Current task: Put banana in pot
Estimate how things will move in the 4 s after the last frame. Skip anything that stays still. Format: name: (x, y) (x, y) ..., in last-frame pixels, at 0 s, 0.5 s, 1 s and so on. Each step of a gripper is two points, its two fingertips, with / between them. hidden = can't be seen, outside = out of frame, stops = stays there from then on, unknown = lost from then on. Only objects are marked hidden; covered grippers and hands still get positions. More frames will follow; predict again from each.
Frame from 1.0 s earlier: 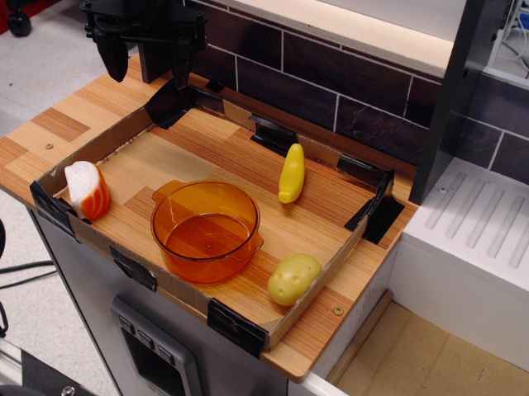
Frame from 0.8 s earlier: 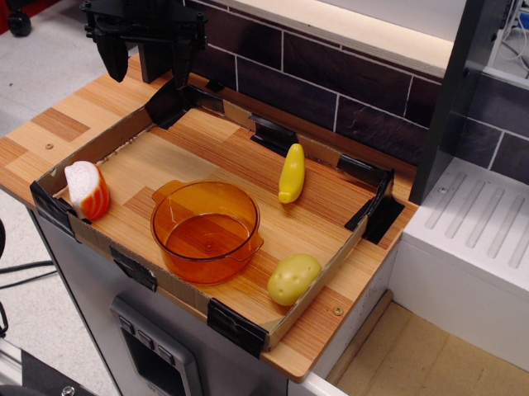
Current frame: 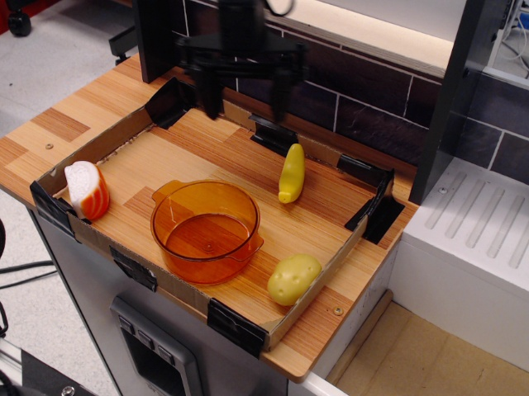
yellow toy banana: (292, 173) (292, 173) (292, 173) (296, 177) (300, 173) (277, 124) (212, 161) (201, 215) (217, 243)
black robot gripper: (213, 117)/(279, 122) (249, 146)/(313, 157) (252, 172)/(312, 186) (276, 188)/(312, 196) (282, 185)/(317, 191) (258, 137)/(297, 143) (195, 171)/(234, 180) (181, 197)/(228, 209) (182, 181)/(250, 199)

